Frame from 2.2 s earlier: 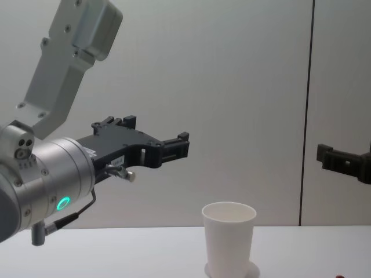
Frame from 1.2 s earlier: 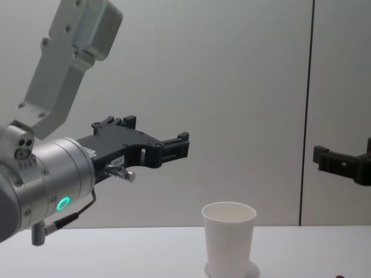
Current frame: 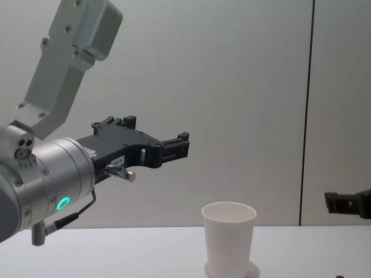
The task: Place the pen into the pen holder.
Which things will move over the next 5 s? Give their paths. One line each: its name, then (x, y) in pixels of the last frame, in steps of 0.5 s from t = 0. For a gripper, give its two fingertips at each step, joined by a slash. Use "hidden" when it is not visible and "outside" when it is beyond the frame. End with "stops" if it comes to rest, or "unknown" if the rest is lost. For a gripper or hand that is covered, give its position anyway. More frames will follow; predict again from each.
right gripper: (329, 201)/(370, 195) (336, 221)/(370, 216) (332, 232)/(370, 228) (326, 241)/(370, 238) (324, 250)/(370, 248) (324, 258)/(370, 257) (324, 267)/(367, 266) (325, 276)/(365, 274) (332, 277)/(350, 277) (333, 276)/(342, 276) (330, 272)/(339, 272)

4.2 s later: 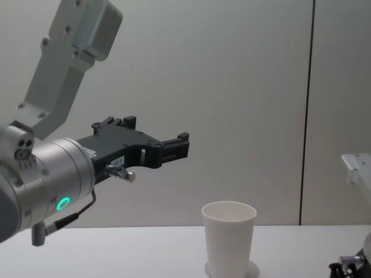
black marker with red ends: hidden hidden hidden (345, 251) (333, 216) (312, 177) (287, 158) (263, 147) (251, 152) (241, 158) (234, 166)
right gripper: (335, 277)/(344, 277) (332, 274)/(341, 274) (328, 259)/(338, 258) (323, 223)/(333, 221) (311, 184)/(321, 182) (293, 147)/(304, 145) (270, 128)/(281, 125) (247, 118)/(259, 114) (235, 122)/(247, 119) (226, 129)/(238, 125) (220, 137)/(232, 133)

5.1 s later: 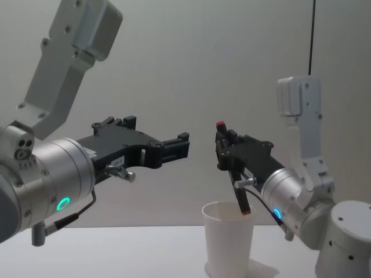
black marker with red ends: (233, 168) (223, 199) (220, 216) (217, 230) stops
left gripper: (131, 120)/(184, 138) (131, 120)/(184, 138) (131, 120)/(184, 138) (131, 120)/(184, 138) (131, 120)/(184, 138) (131, 120)/(184, 138) (131, 120)/(184, 138) (131, 120)/(184, 138) (131, 120)/(184, 138) (131, 122)/(184, 139) (124, 134)/(177, 150)
right gripper: (219, 138)/(231, 135) (214, 144)/(231, 141) (210, 146)/(242, 140) (214, 147)/(258, 140) (246, 149)/(291, 141) (278, 151)/(325, 142) (309, 157)/(354, 147) (335, 165)/(370, 155) (354, 174)/(370, 164) (361, 177)/(370, 167) (364, 178)/(370, 168)

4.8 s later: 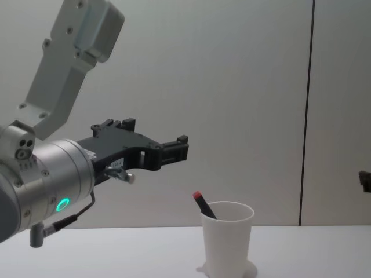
left gripper: (130, 123)/(184, 141) (113, 150)/(168, 165) (98, 179)/(154, 192) (91, 219)/(147, 228) (84, 259)/(140, 265) outside outside outside outside outside outside

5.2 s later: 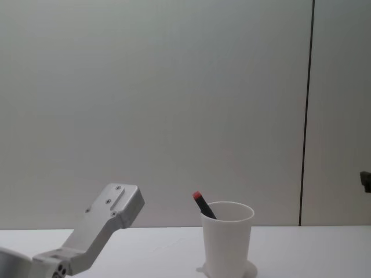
black and clear ballpoint pen: hidden hidden (126, 271) (124, 222) (146, 172) (180, 153) (213, 138) (242, 137) (265, 136) (284, 145) (302, 157)
left gripper: outside outside outside (108, 233)/(121, 239) (129, 186)/(140, 192) (160, 168)/(171, 174) (191, 153)/(202, 160) (219, 152)/(230, 158) (241, 151)/(252, 158) (258, 162)/(269, 168) (274, 175)/(286, 182)

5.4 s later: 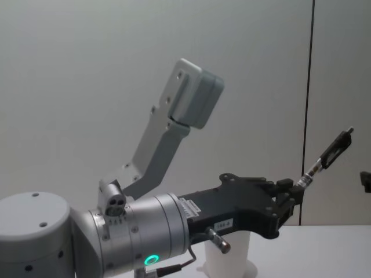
right gripper: (365, 178)/(370, 169) (363, 178)/(370, 168) (366, 184)/(370, 177) (370, 190)/(370, 188) (370, 192)/(370, 195) outside outside (365, 172)/(370, 191) (350, 162)/(365, 183) (335, 156)/(352, 179) (326, 156)/(346, 182)

